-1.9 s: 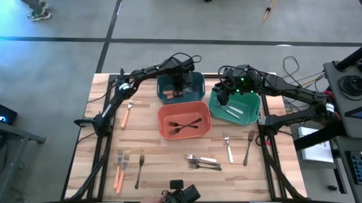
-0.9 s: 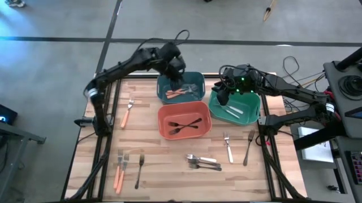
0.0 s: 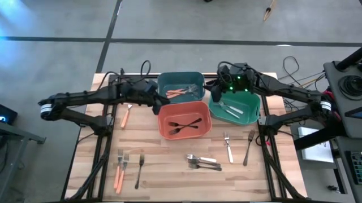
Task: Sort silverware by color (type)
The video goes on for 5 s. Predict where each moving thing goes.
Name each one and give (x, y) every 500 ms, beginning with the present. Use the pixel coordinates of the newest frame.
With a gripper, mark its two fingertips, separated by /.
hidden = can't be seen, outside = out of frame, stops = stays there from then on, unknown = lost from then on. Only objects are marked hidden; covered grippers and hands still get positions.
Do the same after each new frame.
white-handled fork: (228, 148) (228, 148) (228, 148) (228, 148) (228, 148) (228, 148) (228, 148) (228, 148) (229, 148) (228, 146) (225, 133)
robot's right gripper: (203, 87)/(205, 84) (199, 90)/(201, 87) (201, 94)/(203, 92) (208, 126)/(210, 124) (233, 148)/(236, 145) (233, 151)/(237, 149) (229, 150)/(232, 148) (226, 150)/(230, 148) (226, 149)/(229, 147) (228, 150)/(229, 149) (228, 147)/(229, 146)

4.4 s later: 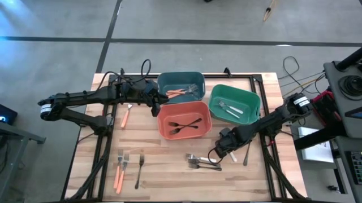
white-handled fork: (229, 148) (226, 136) (222, 123) (228, 102) (233, 107) (232, 109) stops
robot's left gripper: (168, 98)/(169, 100) (168, 98)/(169, 100) (170, 96)/(170, 98) (166, 90)/(167, 91) (156, 78)/(157, 80) (152, 72)/(153, 73) (152, 71)/(153, 72) (144, 84)/(146, 84) (141, 118)/(142, 119) (130, 150)/(132, 151) (137, 167)/(139, 168)
robot's right gripper: (228, 149)/(228, 148) (229, 149)/(230, 148) (221, 121)/(222, 120) (227, 101)/(228, 100) (232, 108)/(232, 107) (231, 108)/(231, 107) (228, 109)/(229, 107) (227, 107)/(229, 103) (216, 89)/(219, 85) (212, 81)/(215, 78) (212, 81)/(215, 78)

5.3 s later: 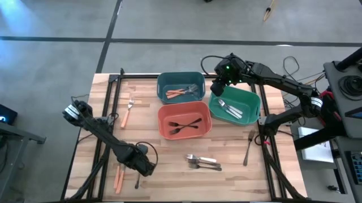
black fork: (139, 171) (139, 171) (139, 171) (139, 164) (147, 139) (163, 115) (173, 112) (179, 116) (182, 119) (184, 120) (185, 120)
robot's left gripper: (139, 167)/(142, 168) (137, 168)/(142, 171) (139, 171)/(140, 171) (136, 167)/(136, 167) (150, 140)/(150, 140) (165, 109)/(165, 109) (178, 108)/(178, 108) (184, 116)/(184, 116) (183, 120)/(183, 120) (182, 120)/(182, 121) (185, 115)/(185, 117)
robot's right gripper: (213, 81)/(215, 78) (213, 82)/(215, 78) (213, 82)/(215, 78) (213, 82)/(215, 78) (213, 81)/(215, 78) (213, 81)/(215, 78) (219, 77)/(222, 74) (220, 76)/(223, 73) (219, 77)/(221, 74) (219, 77)/(222, 74) (221, 81)/(224, 79)

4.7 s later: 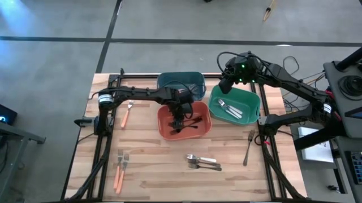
robot's left gripper: (182, 119)/(182, 121) (187, 109)/(187, 110) (181, 100)/(181, 102) (174, 101)/(174, 102) (169, 100)/(169, 102) stops
robot's right gripper: (219, 77)/(222, 74) (224, 87)/(227, 85) (222, 106)/(224, 104) (226, 148)/(227, 144) (224, 163)/(223, 158) (215, 163)/(215, 158) (207, 162)/(207, 158) (207, 161)/(207, 158) (206, 161)/(206, 156) (206, 159)/(206, 158) (212, 155)/(212, 155)

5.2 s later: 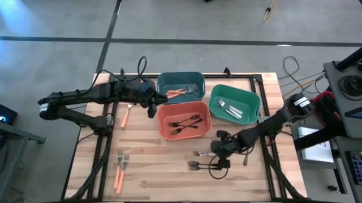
white-handled fork: (209, 154) (209, 154) (209, 154) (208, 154) (210, 153) (210, 151) (213, 151) (216, 151) stops
robot's right gripper: (214, 152)/(214, 152) (211, 154)/(211, 153) (206, 160)/(206, 152) (205, 161)/(204, 154) (208, 157)/(208, 150) (209, 155)/(209, 151) (210, 155)/(210, 155) (215, 150)/(215, 150) (219, 151)/(219, 151) (219, 155)/(219, 154) (218, 157)/(218, 150)

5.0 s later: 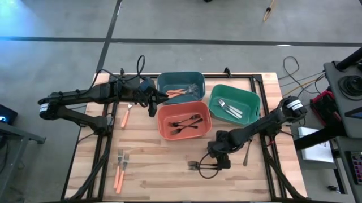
white-handled fork: (218, 151) (218, 151) (217, 152) (218, 142) (218, 141) (218, 140) (217, 140) (217, 140) (217, 140) (218, 140) (221, 140)
robot's right gripper: (218, 157)/(218, 150) (219, 154)/(219, 150) (218, 152)/(218, 152) (224, 149)/(224, 149) (216, 145)/(216, 145) (211, 140)/(211, 138) (213, 142)/(214, 136) (213, 141)/(214, 137) (211, 143)/(212, 139) (212, 142)/(212, 142) (215, 142)/(215, 142)

